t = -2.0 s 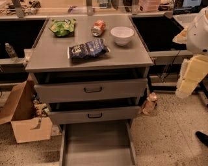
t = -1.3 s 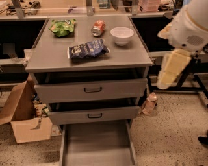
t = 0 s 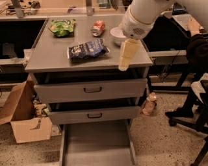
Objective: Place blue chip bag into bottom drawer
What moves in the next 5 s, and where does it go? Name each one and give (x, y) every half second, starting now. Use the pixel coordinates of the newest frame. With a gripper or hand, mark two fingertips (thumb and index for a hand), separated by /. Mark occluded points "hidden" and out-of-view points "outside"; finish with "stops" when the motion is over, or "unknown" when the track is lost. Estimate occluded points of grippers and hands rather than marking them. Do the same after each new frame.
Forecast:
blue chip bag: (88, 50) (88, 50) (88, 50) (88, 50) (88, 50) (87, 50) (84, 50) (83, 46) (83, 50) (82, 57) (88, 68)
robot gripper: (123, 69)/(118, 28) (106, 60)/(105, 25) (95, 57)/(96, 28) (89, 59)/(91, 34) (88, 62)/(91, 39) (88, 60)/(90, 44) (87, 55)/(89, 49) (86, 50)/(88, 44) (86, 53)/(87, 47) (85, 60)/(87, 55) (91, 70)/(92, 65)
human hand: (201, 23)/(195, 18) outside outside (205, 19)/(200, 16) (204, 19)/(199, 16) (204, 19)/(199, 16) (203, 19)/(198, 16) outside outside (202, 19)/(197, 16) (202, 18)/(196, 16)

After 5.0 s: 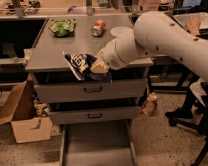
blue chip bag: (88, 68) (99, 87) (104, 95) (107, 100) (110, 115) (111, 128) (111, 134) (111, 135) (110, 139) (109, 140) (109, 141)
robot gripper: (91, 70)/(92, 65) (103, 90)/(104, 85) (107, 98)/(108, 93) (110, 103)/(111, 99) (111, 118)/(113, 114) (112, 131)/(113, 127) (111, 136)/(113, 132) (111, 137)/(112, 134) (110, 141)/(111, 138) (109, 142)/(110, 139) (108, 143)/(109, 140)
human hand: (202, 18)/(196, 16) (202, 18)/(196, 16) (202, 18)/(196, 16) (202, 18)/(196, 16) (202, 18)/(196, 17) (202, 19)/(196, 17) (203, 19)/(197, 17) (201, 21)/(195, 17) (200, 22)/(193, 17) (203, 18)/(198, 13) (206, 15)/(204, 10)

